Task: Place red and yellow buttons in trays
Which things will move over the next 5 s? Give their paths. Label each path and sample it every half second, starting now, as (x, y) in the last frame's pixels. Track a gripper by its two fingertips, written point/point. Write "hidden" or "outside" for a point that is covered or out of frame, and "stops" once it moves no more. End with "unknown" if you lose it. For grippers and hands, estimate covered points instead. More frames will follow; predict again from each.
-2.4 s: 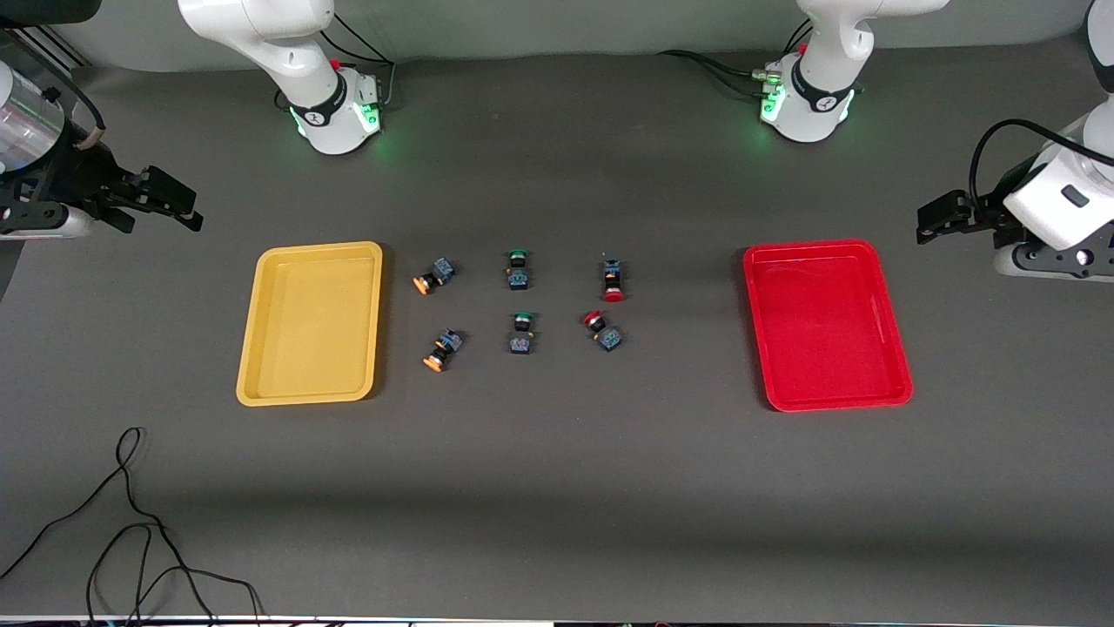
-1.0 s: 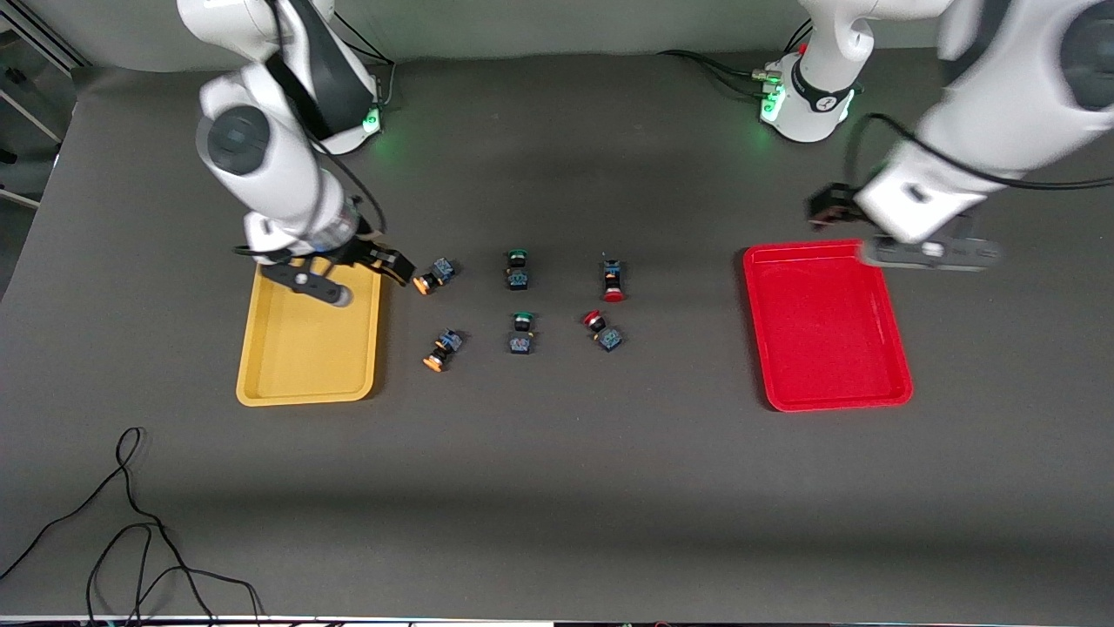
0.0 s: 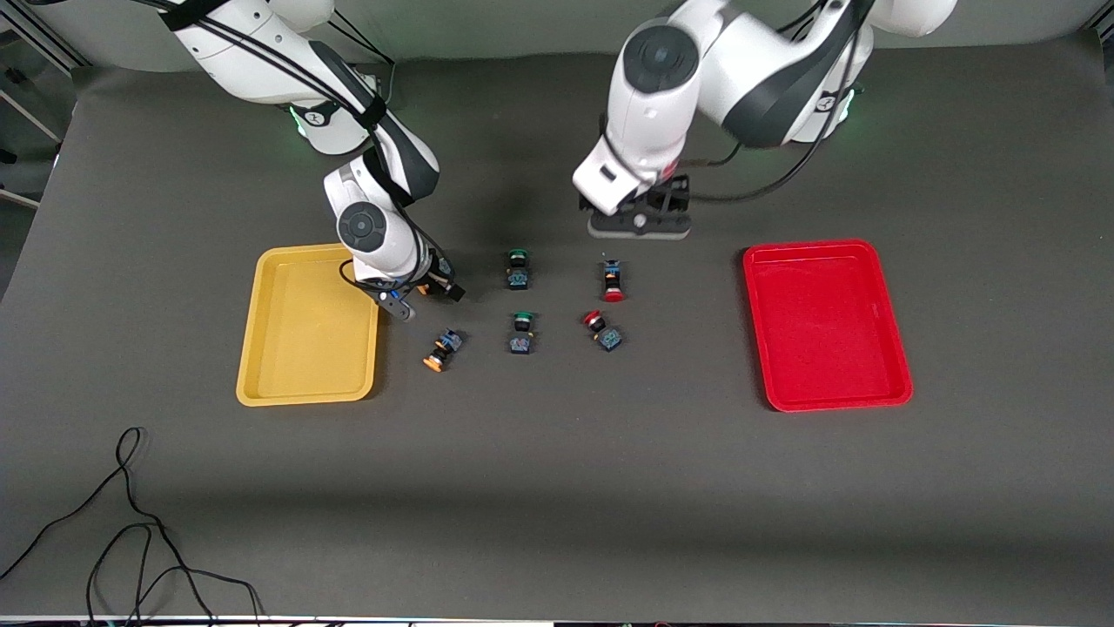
yellow push button: (433, 275) (433, 275) (430, 275) (379, 274) (326, 276) (309, 286) (320, 294) hidden hidden hidden (322, 296)
red push button: (613, 280) (613, 280) (613, 280) hidden hidden hidden hidden hidden hidden (787, 327) (787, 327)
robot's left gripper: (602, 216)/(658, 217) (586, 255)/(633, 256) (590, 269)/(634, 269) (605, 274)/(623, 274) (629, 279)/(645, 278) (748, 291)/(765, 289) (779, 320)/(795, 318) (778, 320)/(817, 317) (754, 313)/(804, 305) (636, 324)/(680, 301) (596, 341)/(631, 313)
robot's right gripper: (423, 268)/(455, 292) (429, 270)/(453, 288) (433, 275)/(448, 286) (420, 269)/(436, 281) (309, 271)/(327, 282) (313, 287)/(330, 295) (303, 286)/(333, 302) (293, 289)/(331, 312) (382, 304)/(422, 330) (428, 342)/(463, 367) (434, 342)/(462, 361)

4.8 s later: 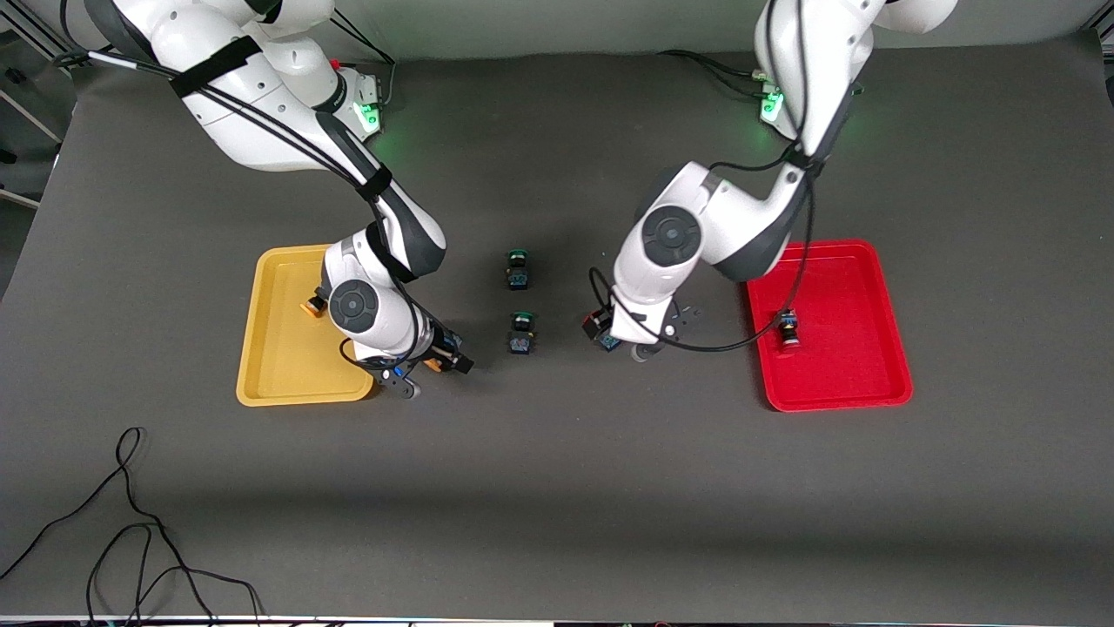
yellow push button: (442, 350) (429, 346) (385, 345) (284, 351) (311, 355) (322, 359) stops
red push button: (602, 331) (602, 331) (615, 329) (653, 324) (833, 309) (845, 324) stops
robot's left gripper: (599, 330)/(638, 303) (595, 349)/(627, 319) (604, 345)/(618, 333) (647, 347)/(665, 336) (826, 323)/(848, 320) (835, 335)/(856, 334) (853, 327)/(903, 328) (933, 277)/(996, 281) (933, 235)/(1006, 244) stops
robot's right gripper: (431, 341)/(464, 364) (442, 347)/(455, 356) (381, 325)/(395, 335) (274, 349)/(286, 356) (312, 352)/(323, 359) (292, 349)/(323, 368) (199, 308)/(247, 318) (152, 271)/(208, 270) (150, 244)/(212, 241) (138, 241)/(200, 239) (131, 239)/(193, 238)

